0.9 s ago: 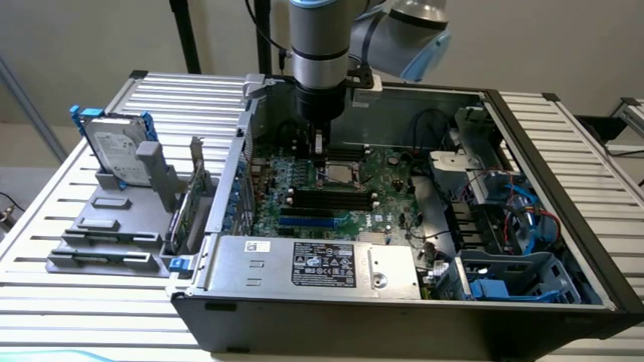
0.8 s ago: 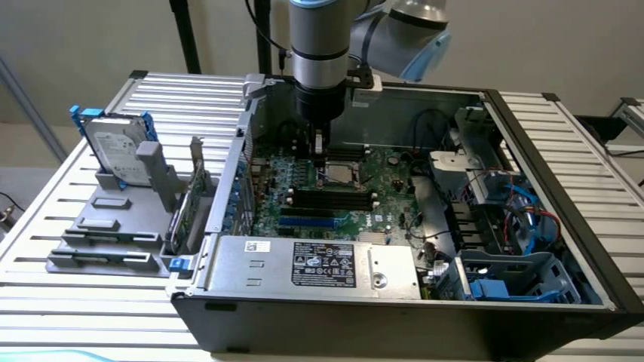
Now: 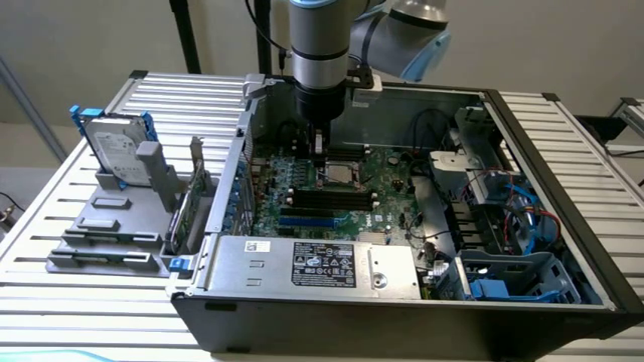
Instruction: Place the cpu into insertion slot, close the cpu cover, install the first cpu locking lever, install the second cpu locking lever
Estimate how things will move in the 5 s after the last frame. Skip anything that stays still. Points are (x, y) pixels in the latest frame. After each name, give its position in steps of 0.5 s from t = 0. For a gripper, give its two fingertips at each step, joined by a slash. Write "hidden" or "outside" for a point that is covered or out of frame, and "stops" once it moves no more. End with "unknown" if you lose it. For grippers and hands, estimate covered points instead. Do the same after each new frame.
gripper: (317, 168)/(317, 168) (317, 168)/(317, 168) (321, 168)/(321, 168) (332, 166)/(332, 166) (345, 163)/(345, 163) (358, 160)/(358, 160) (371, 157)/(371, 157) (385, 156)/(385, 156) (394, 157)/(394, 157) (393, 160)/(393, 160) (392, 164)/(392, 163)

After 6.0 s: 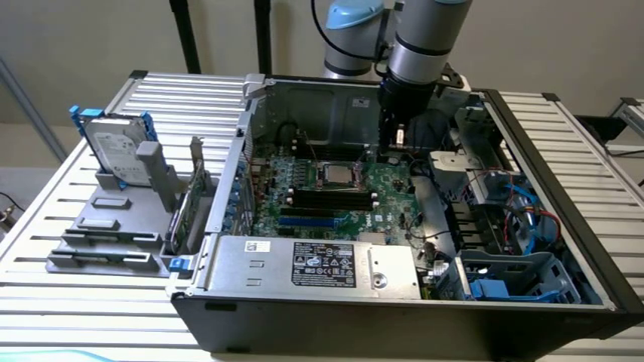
first metal CPU locking lever: (371, 171) (368, 170) (365, 169) (362, 168) (358, 168) (354, 168) (351, 169) (348, 171) (346, 172) (343, 174) (342, 176)
gripper: (381, 164)/(381, 164) (373, 164)/(373, 164) (366, 163)/(366, 163) (361, 163)/(361, 163) (354, 163)/(354, 163) (347, 164)/(347, 163) (339, 165)/(339, 164) (330, 165)/(330, 165) (323, 165)/(323, 165) (322, 168)/(322, 168) (321, 171)/(321, 171)

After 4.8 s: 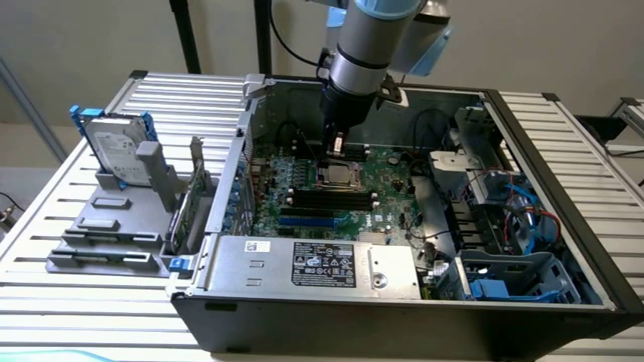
gripper: (321, 170)/(321, 170) (320, 173)/(320, 172) (319, 175)/(319, 175) (318, 178)/(318, 177) (318, 179)/(318, 179) (318, 180)/(318, 179) (317, 176)/(317, 176) (313, 174)/(313, 174) (307, 173)/(307, 172) stops

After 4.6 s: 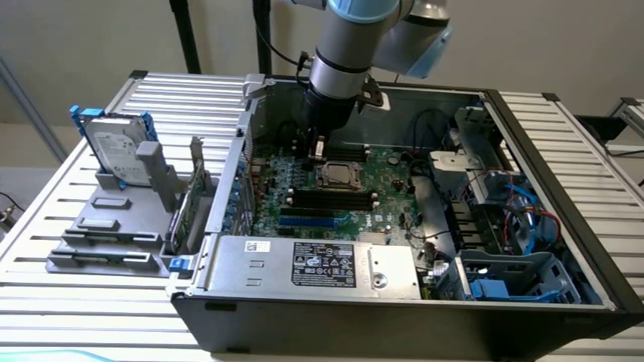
gripper: (305, 172)/(305, 172) (305, 172)/(305, 172) (305, 172)/(305, 172) (303, 172)/(303, 172) (299, 171)/(299, 171) (297, 166)/(297, 166) (296, 161)/(296, 160) (297, 157)/(297, 157) stops

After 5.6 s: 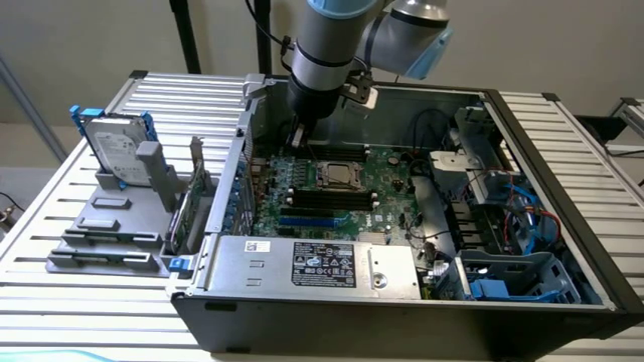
gripper: (296, 154)/(296, 154) (292, 153)/(292, 153) (288, 152)/(288, 152) (287, 151)/(287, 151) (286, 150)/(286, 149) (286, 147)/(287, 147) (287, 142)/(288, 142) (289, 141)/(289, 141) (292, 141)/(293, 141) stops

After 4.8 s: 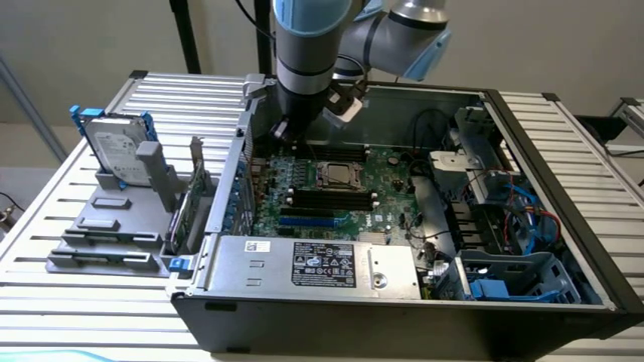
second metal CPU locking lever: (311, 147) (312, 147) (315, 147) (320, 149) (324, 150) (329, 151) stops
gripper: (296, 141)/(296, 141) (299, 141)/(299, 141) (303, 141)/(303, 141) (309, 141)/(309, 140) (317, 141)/(317, 141) (323, 141)/(323, 141) (323, 141)/(323, 141) (322, 145)/(322, 145) (322, 148)/(322, 148) (322, 151)/(322, 151) (321, 153)/(321, 153)

